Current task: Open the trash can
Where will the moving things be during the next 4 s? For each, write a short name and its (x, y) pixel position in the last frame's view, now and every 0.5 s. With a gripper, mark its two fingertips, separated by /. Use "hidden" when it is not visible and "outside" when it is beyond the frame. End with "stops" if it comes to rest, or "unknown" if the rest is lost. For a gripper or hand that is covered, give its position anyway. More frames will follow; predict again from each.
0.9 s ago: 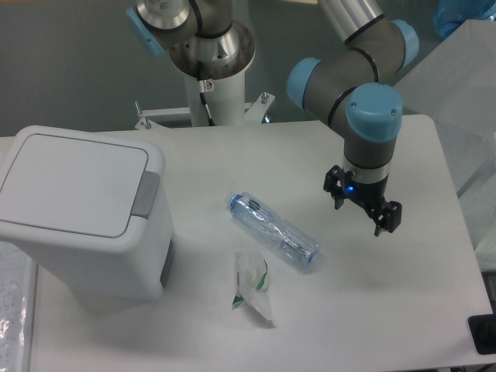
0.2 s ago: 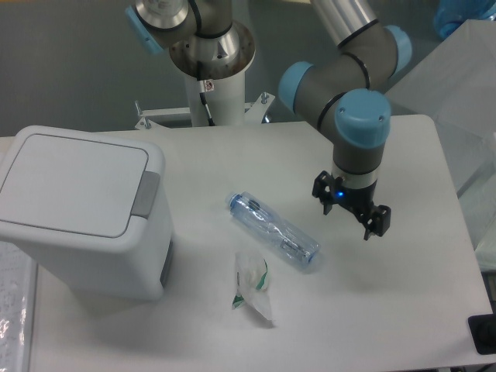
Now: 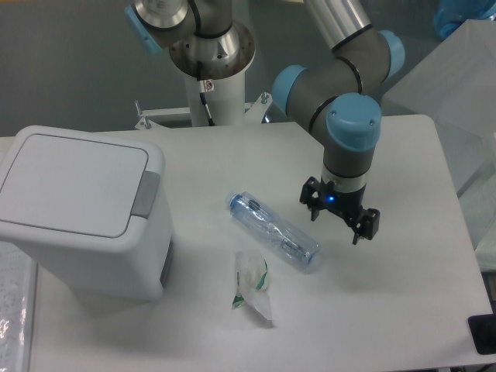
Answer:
white trash can lid: (73, 184) (73, 184) (73, 184) (73, 184) (66, 180) (33, 160) (15, 149) stops
gripper: (347, 251)/(308, 229) (316, 257)/(267, 247) (255, 253)/(199, 234) (220, 241)/(162, 219) (202, 234)/(147, 212) (200, 237)/(146, 215) (214, 237)/(157, 216) (327, 256)/(271, 242) (367, 262)/(318, 246)

